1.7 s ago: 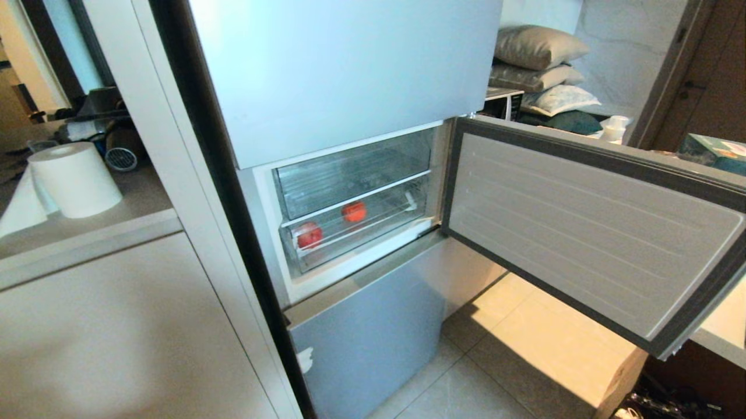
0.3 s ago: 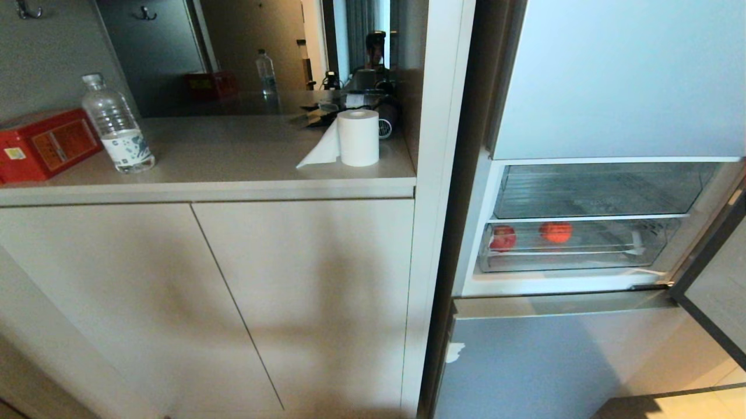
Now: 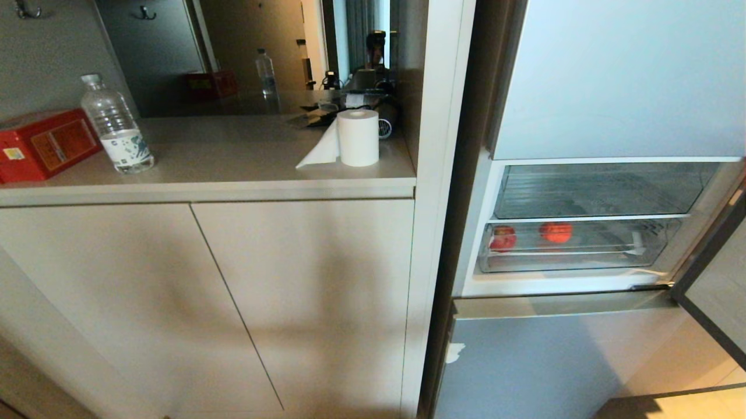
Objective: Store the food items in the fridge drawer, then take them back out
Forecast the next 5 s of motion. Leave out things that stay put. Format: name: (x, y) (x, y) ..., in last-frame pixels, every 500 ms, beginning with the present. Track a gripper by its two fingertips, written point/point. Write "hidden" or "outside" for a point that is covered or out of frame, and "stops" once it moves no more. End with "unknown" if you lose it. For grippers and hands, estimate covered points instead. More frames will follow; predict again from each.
clear plastic fridge drawer: (575, 240) (580, 229) (588, 214) (596, 195) stops
red apple: (502, 239) (506, 228) (510, 213) (517, 197) stops
orange-red bell pepper: (556, 232) (561, 221) (566, 207) (573, 191) (574, 189) (575, 189) (575, 189) (575, 189) (575, 189) (575, 189) hidden
robot's right gripper: outside outside outside outside outside (656, 298)/(657, 298) (550, 251)/(574, 256) (516, 215)/(557, 218) (499, 198)/(545, 200) (491, 188)/(537, 190) (491, 181)/(523, 183)

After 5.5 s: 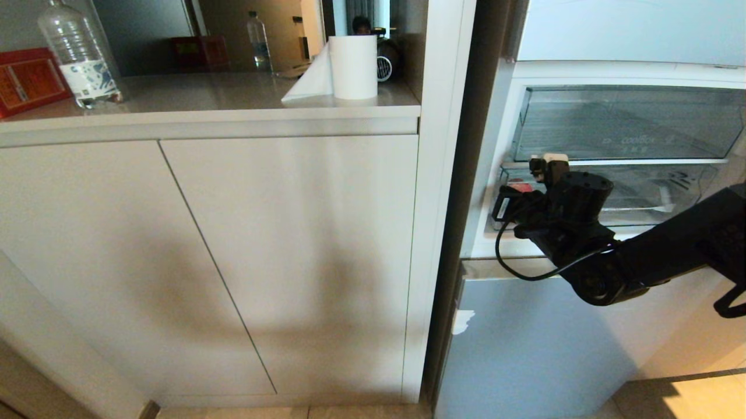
clear plastic fridge drawer: (596, 194) (604, 200) (617, 212) (634, 230) (633, 230) (633, 230) (638, 235) (650, 246) (655, 251) stops
red apple: (518, 196) (525, 203) (541, 220) (563, 245) (561, 246) (561, 246) (567, 253) (582, 271) (589, 278) stops
orange-red bell pepper: hidden hidden (606, 211) (636, 235) (633, 235) (633, 235) (641, 242) (661, 257) (670, 264) stops
robot's right gripper: (495, 184)/(496, 184) (495, 189)/(497, 189) (506, 217)/(508, 217) (516, 250)/(551, 252) (625, 241)/(677, 246) (585, 185)/(658, 196) (554, 204)/(619, 208) (567, 229)/(636, 233) (573, 216)/(641, 223) (549, 241)/(611, 249) (560, 259)/(623, 265)

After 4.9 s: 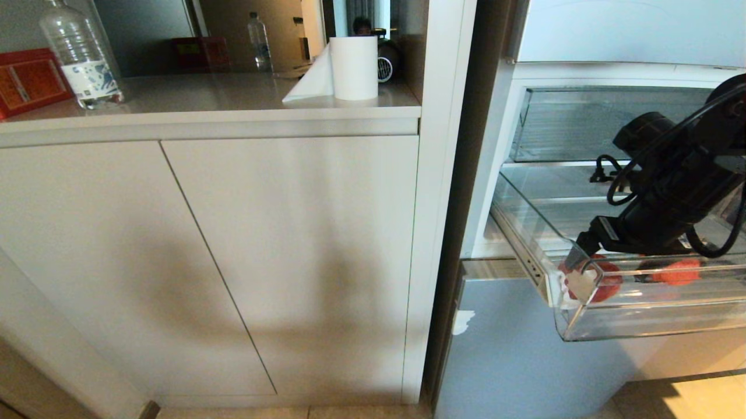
clear plastic fridge drawer: (655, 251) (655, 251) (655, 251) (655, 251) (655, 251) (655, 251) (655, 251) (618, 244) (576, 236) (460, 219) (357, 218)
red apple: (592, 278) (596, 278) (600, 278) (604, 278) (607, 278) (623, 244) (641, 205) hidden hidden hidden hidden
orange-red bell pepper: (673, 265) (673, 265) (673, 265) (674, 265) (674, 265) (673, 265) (672, 264) (637, 253) (598, 241) (483, 217) (388, 212)
robot's right gripper: (558, 258)/(620, 264) (571, 265)/(634, 269) (567, 267)/(629, 270) (557, 262)/(616, 264) (566, 265)/(604, 266) (558, 232)/(594, 235) (592, 188)/(634, 192) (687, 170)/(737, 177) outside outside outside

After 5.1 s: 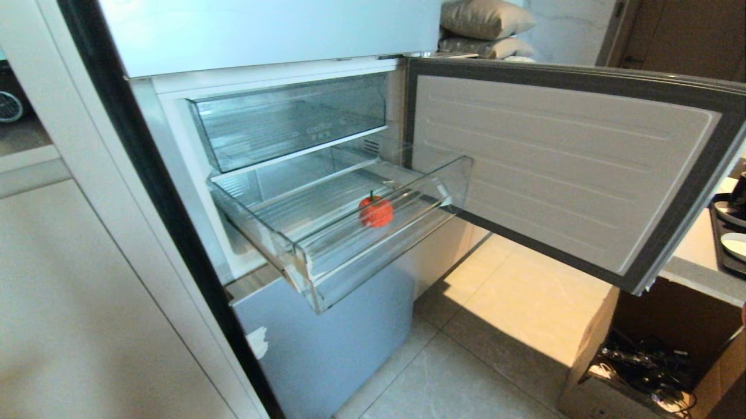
clear plastic fridge drawer: (344, 218) (329, 218) stops

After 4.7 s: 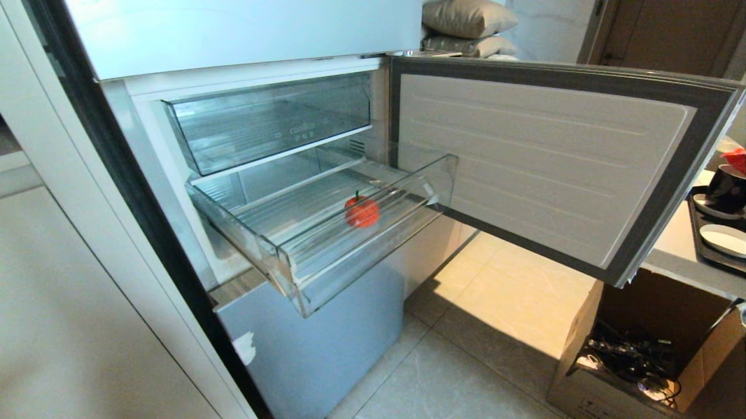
clear plastic fridge drawer: (328, 218) (328, 218) (328, 218) (328, 218) (328, 218) (328, 218) (385, 216) (479, 222) (489, 224) (498, 237) (505, 253)
orange-red bell pepper: (362, 212) (362, 212) (362, 212) (362, 212) (362, 212) (362, 212) (414, 212) (501, 221) (511, 223) (521, 237) (530, 252)
robot's right gripper: outside outside (715, 324)/(717, 324) (724, 403)/(726, 403) outside outside stops

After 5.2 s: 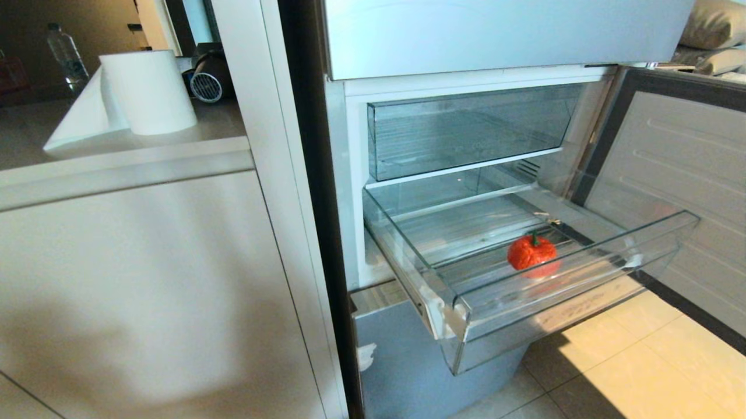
clear plastic fridge drawer: (507, 260) (503, 274) (498, 288) (495, 298) stops
orange-red bell pepper: (533, 257) (527, 271) (521, 284) (518, 293) (518, 293) (518, 293) (519, 293) (519, 293) (519, 293) (517, 293) (523, 275)
robot's right gripper: outside outside outside outside (686, 294)/(726, 294) (551, 268)/(597, 266) (502, 254)/(548, 250) (487, 268)/(532, 263) (486, 283)/(532, 278) (486, 282)/(527, 279) (492, 279)/(522, 277)

